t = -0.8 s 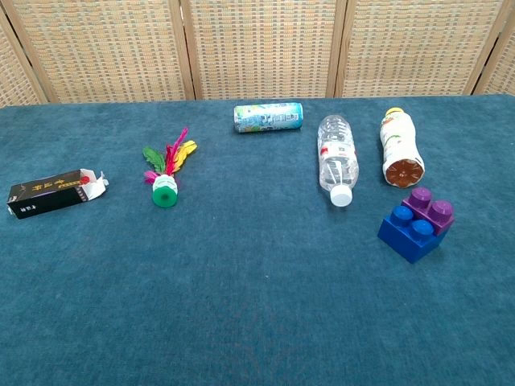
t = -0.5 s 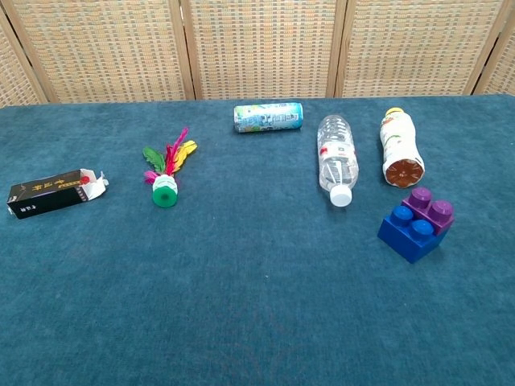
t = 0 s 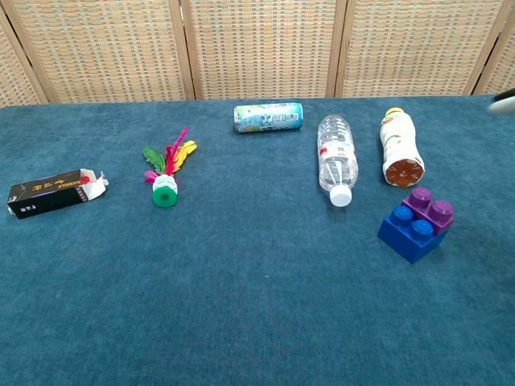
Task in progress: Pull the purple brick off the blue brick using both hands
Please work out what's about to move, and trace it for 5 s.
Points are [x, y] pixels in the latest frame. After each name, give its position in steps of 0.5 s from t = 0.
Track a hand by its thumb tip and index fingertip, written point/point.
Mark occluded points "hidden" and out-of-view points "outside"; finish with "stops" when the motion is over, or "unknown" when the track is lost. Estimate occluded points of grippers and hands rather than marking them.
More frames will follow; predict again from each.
blue brick: [413, 232] [413, 232] [413, 232] [414, 227] [375, 184] [295, 138] [251, 150] [231, 155] [229, 157] [203, 145] [153, 136]
purple brick: [428, 211] [428, 211] [428, 211] [435, 209] [404, 169] [323, 128] [280, 140] [258, 146] [252, 143] [274, 125] [328, 127]
left robot hand: outside outside outside outside outside [95, 158]/[128, 55] [171, 159]/[199, 72] [208, 168]/[231, 107] [224, 175]/[235, 119] [200, 164]/[208, 110] [148, 155]/[161, 105]
right robot hand: [513, 173]/[489, 109] [473, 224]/[395, 159] [468, 239]/[388, 191] [457, 235]/[402, 196] [414, 198]/[373, 150] [321, 155]/[306, 104] [276, 165]/[268, 118] [254, 171]/[247, 124] [247, 168]/[240, 124] [269, 149]/[261, 109] [326, 151]/[312, 114]

